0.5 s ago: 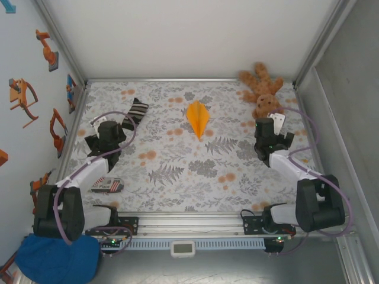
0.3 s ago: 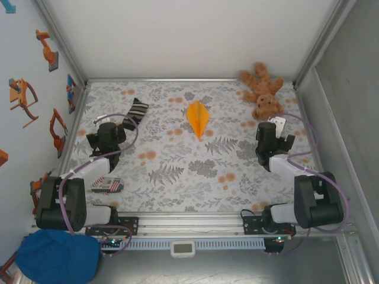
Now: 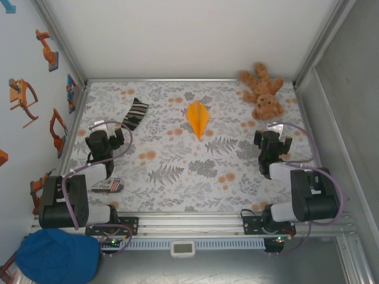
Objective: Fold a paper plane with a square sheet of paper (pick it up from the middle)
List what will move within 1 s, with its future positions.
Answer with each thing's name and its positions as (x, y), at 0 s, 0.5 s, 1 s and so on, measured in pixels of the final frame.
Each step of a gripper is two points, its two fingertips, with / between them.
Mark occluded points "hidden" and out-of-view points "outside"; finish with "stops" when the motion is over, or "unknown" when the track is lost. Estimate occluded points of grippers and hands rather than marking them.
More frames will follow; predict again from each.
robot's left gripper: (96, 134)/(116, 130) (105, 135)/(125, 133) (106, 131)/(125, 130)

